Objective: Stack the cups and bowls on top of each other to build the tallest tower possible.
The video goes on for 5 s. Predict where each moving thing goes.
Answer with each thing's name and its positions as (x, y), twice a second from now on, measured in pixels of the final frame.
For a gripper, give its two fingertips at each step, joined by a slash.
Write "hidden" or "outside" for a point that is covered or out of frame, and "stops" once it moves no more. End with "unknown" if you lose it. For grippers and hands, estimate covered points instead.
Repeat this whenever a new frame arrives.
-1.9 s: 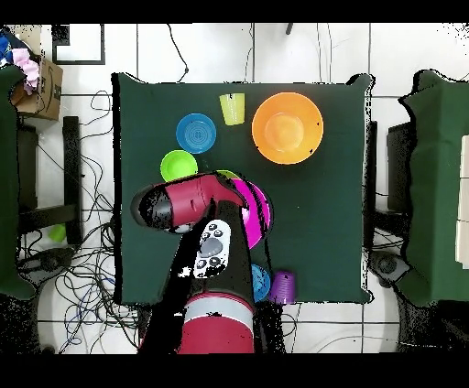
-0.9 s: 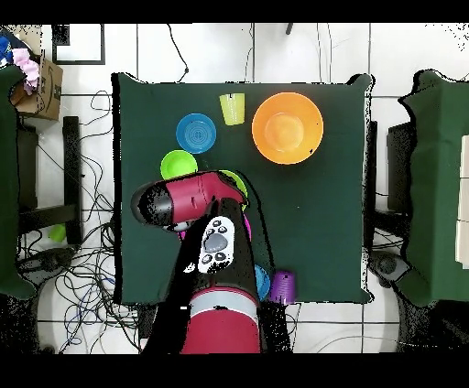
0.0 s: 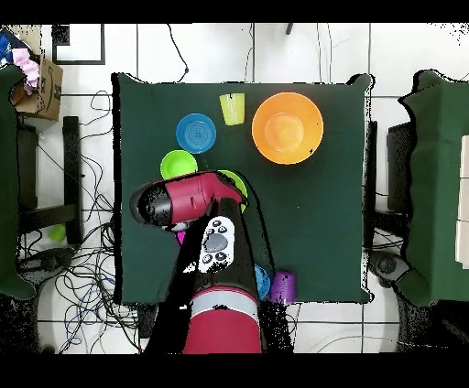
large magenta bowl: (210, 226) (204, 221) (205, 219) (224, 212) (226, 206) (234, 207) (264, 218) (290, 223) (296, 219) (289, 216) (288, 216)
gripper: (192, 203)/(206, 203) (186, 203)/(200, 203) (188, 200)/(202, 200) (196, 201)/(196, 201) (196, 201)/(196, 201) (203, 216)/(203, 216) (235, 232)/(235, 232) (261, 233)/(261, 233) (258, 228)/(271, 227) (260, 227)/(275, 225) (250, 220)/(265, 216)

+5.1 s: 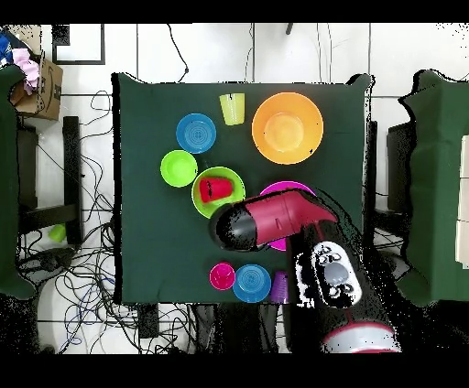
gripper: (245, 217)/(259, 213) (214, 206)/(226, 202) (215, 211)/(228, 207) (220, 207)/(233, 204) (215, 198)/(230, 196) (204, 192)/(219, 191) (194, 195)/(209, 193) (201, 197)/(215, 195) (209, 192)/(223, 190) (213, 181)/(226, 179) (211, 178)/(224, 177)

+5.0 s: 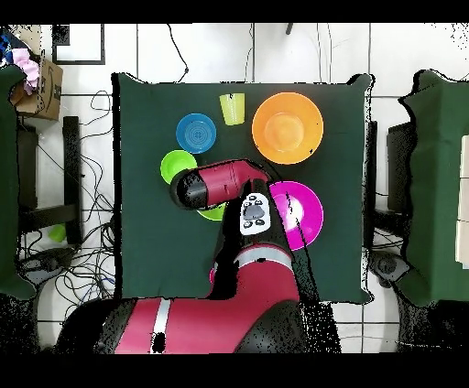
medium green bowl: (218, 193) (218, 193) (218, 193) (218, 193) (218, 193) (218, 193) hidden hidden hidden (221, 202) (222, 203)
gripper: (211, 178)/(224, 177) (212, 181)/(225, 180) (214, 182)/(228, 181) (209, 183)/(223, 182) (202, 186)/(215, 185) (199, 188)/(213, 186) (204, 189)/(217, 186) (219, 195)/(231, 192) (226, 201)/(239, 198) (227, 199)/(238, 197) (238, 199)/(239, 199)

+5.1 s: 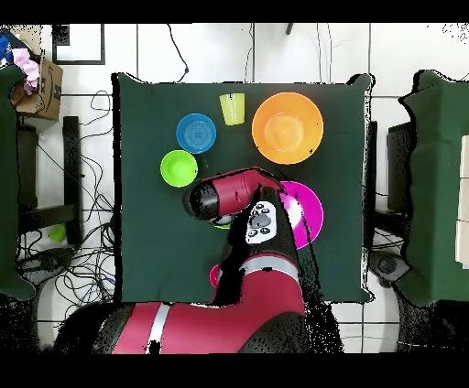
large magenta bowl: (288, 216) (288, 216) (288, 216) (288, 216) (288, 216) (288, 216) (283, 212) (278, 209) (276, 206) stops
red cup: hidden hidden hidden hidden (236, 203) (272, 201) (265, 202) (259, 207) (266, 212) (265, 215) (255, 216)
gripper: (238, 199)/(239, 199) (230, 203)/(230, 203) (213, 219)/(213, 219) (208, 220)/(208, 220) (252, 211)/(252, 211) (299, 204)/(299, 204) (274, 195)/(274, 195) (262, 202)/(262, 202) (277, 210)/(277, 210) (276, 213)/(276, 213) (262, 210)/(262, 210)

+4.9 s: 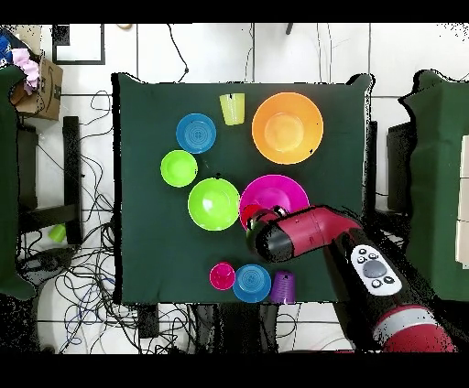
red cup: (255, 217) (254, 214) (259, 214) (273, 216) (273, 216) (270, 215) (270, 214) (271, 211) (272, 211) (271, 210) (274, 212)
gripper: (265, 212)/(265, 212) (264, 210)/(264, 210) (270, 212)/(270, 212) (285, 213)/(285, 213) (283, 213)/(283, 213) (280, 209)/(280, 209) (280, 209)/(280, 209) (283, 208)/(283, 208) (281, 207)/(281, 207) (279, 206)/(279, 206) (272, 207)/(284, 202)

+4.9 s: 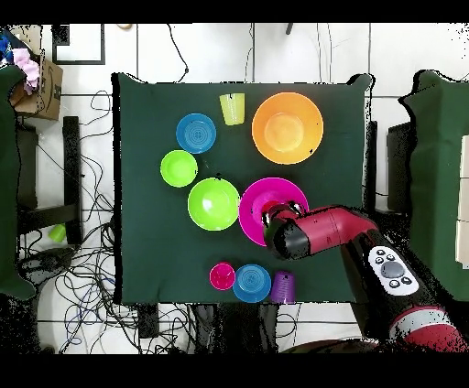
gripper: (272, 207)/(284, 202) (271, 207)/(284, 202) (269, 205)/(282, 201) (277, 214)/(292, 211) (262, 208)/(276, 204) (223, 205)/(236, 199) (224, 208)/(238, 202) (212, 214)/(225, 210) (208, 218)/(221, 215) (196, 213)/(210, 210) (170, 210)/(185, 208)

